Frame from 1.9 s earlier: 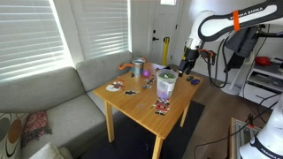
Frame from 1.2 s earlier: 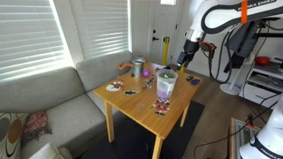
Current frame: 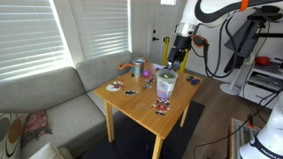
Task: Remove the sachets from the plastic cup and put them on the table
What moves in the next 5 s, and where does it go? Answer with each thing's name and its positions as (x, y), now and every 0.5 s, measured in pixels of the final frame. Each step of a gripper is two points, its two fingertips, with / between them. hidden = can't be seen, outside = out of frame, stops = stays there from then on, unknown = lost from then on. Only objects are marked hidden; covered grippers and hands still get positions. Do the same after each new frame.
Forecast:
gripper: (176, 69)/(169, 70) (175, 69)/(168, 69) (173, 70)/(167, 70) (170, 72)/(165, 72) (170, 74)/(164, 74) (169, 74)/(163, 74) (168, 75)/(162, 74) (167, 76)/(162, 76) stops

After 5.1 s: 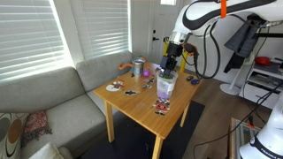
clear plastic cup: (166, 84) (166, 84) (166, 84) (166, 84) (166, 84) (165, 84) (164, 84) (163, 84) (160, 83) (157, 82) (156, 81)
white, purple and green sachets: (165, 86) (165, 86) (165, 86) (165, 86) (165, 86) (164, 86) (164, 85) (163, 84) (160, 80) (157, 71) (160, 62)
gripper: (166, 77)/(162, 77) (166, 77)/(161, 76) (167, 77)/(162, 77) (167, 77)/(162, 78) (167, 78)/(162, 79) (167, 78)/(163, 79) (166, 79)/(164, 79) (166, 78)/(164, 79) (163, 73)/(161, 74) (159, 63)/(157, 63) (161, 51)/(159, 51)

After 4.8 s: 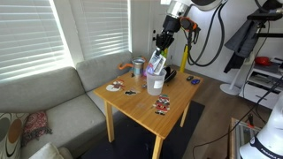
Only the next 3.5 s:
white, purple and green sachets: (157, 64) (166, 58) (176, 54) (185, 66) (183, 78) (180, 82) stops
gripper: (160, 55)/(158, 55) (166, 44)/(164, 44) (180, 46)/(178, 46) (186, 58)/(186, 59) (184, 72)/(183, 73) (181, 75)/(180, 76) (183, 73)/(181, 77) (184, 68)/(181, 72)

